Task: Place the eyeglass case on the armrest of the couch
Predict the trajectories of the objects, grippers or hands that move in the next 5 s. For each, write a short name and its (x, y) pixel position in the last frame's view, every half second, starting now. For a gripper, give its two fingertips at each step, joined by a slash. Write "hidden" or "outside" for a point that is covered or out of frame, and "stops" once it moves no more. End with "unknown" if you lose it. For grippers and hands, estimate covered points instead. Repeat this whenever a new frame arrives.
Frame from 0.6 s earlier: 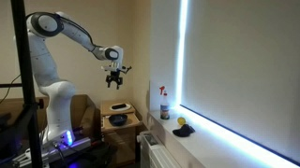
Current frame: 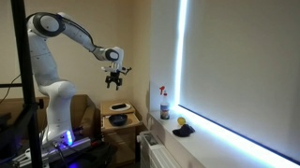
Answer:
gripper: (117, 90)/(109, 88) (112, 100)/(103, 97) (112, 101)/(103, 98) (116, 103)/(109, 101) (117, 102)/(110, 100) (118, 104)/(112, 102) (118, 104)/(113, 102) (119, 105)/(115, 102) (118, 106)/(115, 103) (120, 109)/(117, 106) (121, 108)/(118, 106)

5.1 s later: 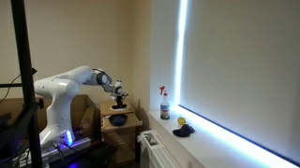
black eyeglass case: (119, 106) (117, 104) (113, 103) (108, 102) (102, 103) (94, 105) (91, 105) (87, 108) (87, 111) stops
gripper: (121, 108)/(118, 106) (120, 107)/(118, 105) (112, 103)/(109, 101) (108, 103)/(105, 100) (102, 105)/(99, 103) (94, 106)/(90, 105) (94, 107)/(90, 106) (88, 109)/(84, 108) (91, 113)/(86, 113) (92, 113)/(86, 112) (90, 111)/(82, 110)

